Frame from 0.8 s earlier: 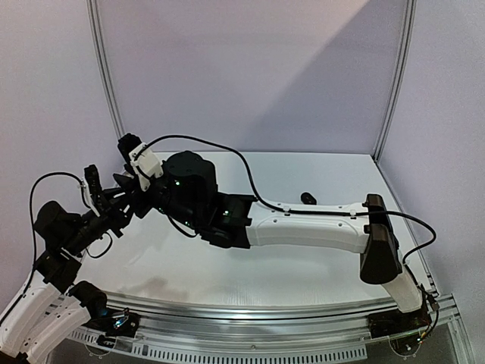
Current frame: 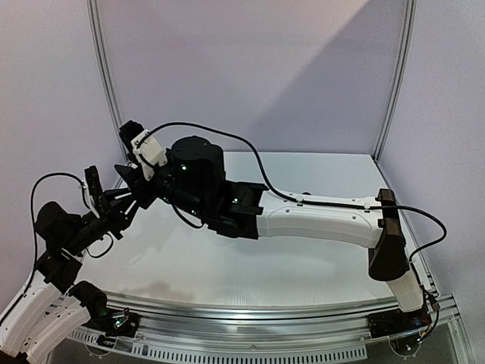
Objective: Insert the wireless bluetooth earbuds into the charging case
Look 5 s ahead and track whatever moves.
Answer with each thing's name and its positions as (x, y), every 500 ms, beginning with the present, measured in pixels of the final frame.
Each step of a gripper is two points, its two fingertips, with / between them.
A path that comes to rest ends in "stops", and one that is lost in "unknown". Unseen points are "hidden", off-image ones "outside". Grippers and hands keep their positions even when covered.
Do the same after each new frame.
white earbud charging case: hidden hidden (138, 179) (145, 190) (152, 201) (178, 202) (210, 204) (220, 221) (217, 220) stops
robot's left gripper: (140, 188)/(144, 193) (142, 189)/(145, 193) (142, 189)/(145, 194) (146, 194)/(149, 200) (149, 201)/(152, 210) (155, 181)/(158, 190) (204, 209)/(206, 207) (214, 224)/(217, 220) (215, 223)/(218, 218) (202, 225)/(216, 209) (170, 206)/(190, 197)
robot's right gripper: (118, 167)/(129, 156) (118, 156)/(123, 151) (132, 181)/(135, 179) (134, 174)/(138, 170) (157, 129)/(165, 125) (207, 163)/(217, 161) (284, 203)/(313, 207) (296, 222)/(328, 226) (289, 217)/(322, 222) (290, 214)/(322, 220) (319, 200)/(347, 210)

